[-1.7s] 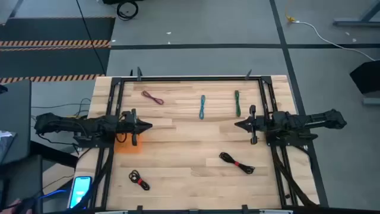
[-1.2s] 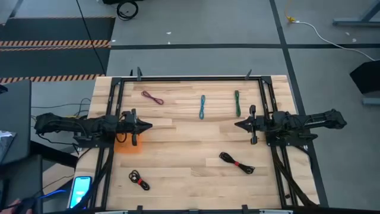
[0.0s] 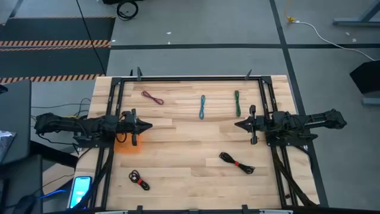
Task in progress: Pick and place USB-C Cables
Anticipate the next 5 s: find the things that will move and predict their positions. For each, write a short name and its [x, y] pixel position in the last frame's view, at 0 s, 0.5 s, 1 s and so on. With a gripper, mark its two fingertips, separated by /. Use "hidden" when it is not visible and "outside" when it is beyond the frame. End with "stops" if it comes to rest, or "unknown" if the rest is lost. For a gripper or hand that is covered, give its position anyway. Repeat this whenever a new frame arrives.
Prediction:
robot's left gripper: [152, 125]/[153, 126] [152, 125]/[153, 126] [152, 124]/[153, 125] [144, 108]/[144, 109] [135, 91]/[135, 93] [133, 87]/[133, 89] [141, 93]/[141, 95] [147, 119]/[147, 121] [142, 145]/[141, 147] [145, 169]/[143, 174] [142, 178]/[138, 190]
robot's right gripper: [234, 124]/[234, 124] [238, 118]/[238, 117] [247, 113]/[247, 113] [251, 104]/[251, 103] [257, 88]/[259, 83] [246, 86]/[247, 77] [228, 95]/[229, 85] [225, 113]/[226, 105] [228, 124]/[228, 116] [232, 135]/[232, 126] [236, 143]/[235, 135]

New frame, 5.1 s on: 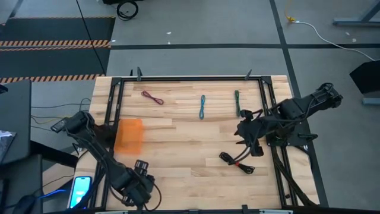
short black cable bundle with red strap: hidden [139, 180] [139, 180] [139, 180] hidden hidden hidden hidden hidden [126, 139] [127, 138]
robot's left gripper: [142, 178]/[138, 190] [142, 177]/[138, 189] [143, 175]/[139, 186] [140, 180]/[138, 186] [141, 180]/[140, 181] [148, 160]/[148, 162] [143, 140]/[144, 141] [126, 134]/[128, 134] stops
robot's right gripper: [237, 144]/[235, 136] [240, 148]/[237, 140] [245, 155]/[243, 146] [249, 157]/[246, 148] [250, 155]/[248, 147] [250, 156]/[248, 147] [251, 158]/[250, 150] [251, 158]/[249, 149] [251, 161]/[249, 152] stops

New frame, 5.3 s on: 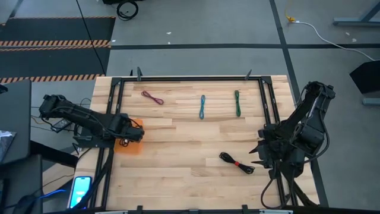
robot's left gripper: [126, 134]/[128, 134] [126, 134]/[128, 134] [126, 134]/[128, 134] [125, 132]/[129, 132] [126, 133]/[132, 133] [150, 114]/[155, 116] [172, 119]/[174, 125] [177, 123]/[178, 130] [178, 122]/[178, 128] [178, 124]/[178, 130] [177, 128]/[177, 135]
robot's right gripper: [252, 162]/[250, 153] [253, 163]/[250, 154] [253, 163]/[251, 154] [253, 163]/[251, 154] [253, 163]/[251, 154] [245, 151]/[245, 142] [234, 124]/[237, 116] [223, 102]/[227, 97] [233, 99]/[237, 94] [236, 101]/[240, 96] [236, 105]/[242, 100]

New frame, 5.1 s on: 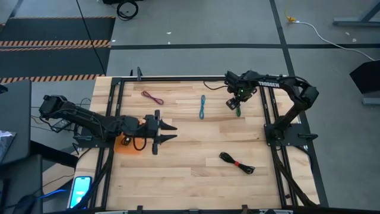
green cable bundle: [237, 103] [237, 103] [238, 104] [238, 104] [231, 101] [212, 103] [199, 114] [191, 119] [182, 125] [177, 128] [175, 127]
robot's left gripper: [177, 129]/[177, 135] [177, 129]/[177, 135] [177, 129]/[177, 136] [177, 130]/[177, 136] [177, 129]/[177, 135] [175, 121]/[177, 127] [178, 120]/[179, 128] [182, 118]/[184, 130] [185, 122]/[186, 133] [185, 122]/[186, 132] [186, 126]/[186, 127]
robot's right gripper: [236, 106]/[242, 101] [235, 106]/[241, 101] [237, 111]/[243, 106] [238, 109]/[240, 107] [233, 106]/[234, 106] [211, 102]/[211, 101] [196, 121]/[196, 121] [186, 132]/[186, 131] [179, 133]/[179, 132] stops

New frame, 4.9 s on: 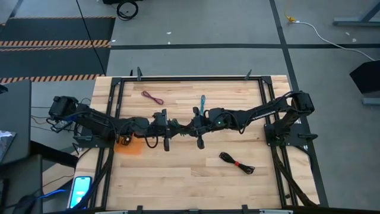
green cable bundle: [177, 127] [168, 125] [159, 123] [138, 130] [125, 136] [127, 138] [130, 138] [133, 139] stops
robot's left gripper: [186, 126]/[186, 127] [184, 125]/[184, 126] [168, 122]/[169, 123] [144, 127]/[145, 127] [132, 134]/[133, 135] [133, 134]/[134, 134] [135, 133]/[137, 134] [134, 133]/[138, 135] [146, 119]/[149, 123] [169, 121]/[170, 126] [166, 128]/[166, 134]
robot's right gripper: [180, 132]/[179, 131] [179, 134]/[179, 128] [186, 124]/[188, 113] [193, 119]/[196, 109] [194, 117]/[197, 107] [194, 120]/[197, 110] [194, 122]/[196, 112] [194, 122]/[196, 112] [195, 121]/[197, 111] [203, 127]/[206, 117] [207, 137]/[209, 128]

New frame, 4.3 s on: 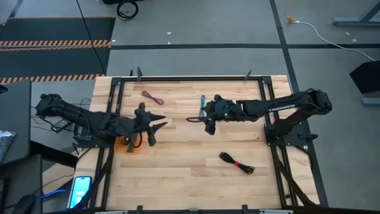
long black cable bundle with red strap: [237, 163] [237, 163] [237, 163] [237, 163] [237, 163] [237, 163] [237, 163] [238, 162] [237, 161] [226, 155] [203, 152]
robot's left gripper: [166, 117]/[168, 122] [168, 125]/[168, 130] [164, 133]/[163, 139] [163, 140]/[161, 146] [164, 140]/[163, 146] [166, 144]/[166, 150] [164, 150]/[163, 156] [165, 149]/[163, 154] [165, 146]/[164, 152] stops
robot's right gripper: [198, 120]/[201, 110] [205, 135]/[206, 126] [221, 145]/[224, 137] [234, 162]/[236, 153] [238, 162]/[240, 153] [237, 163]/[240, 154] [236, 167]/[240, 158] [237, 166]/[241, 158] [237, 162]/[239, 157] [225, 157]/[225, 155] [193, 151]/[194, 148]

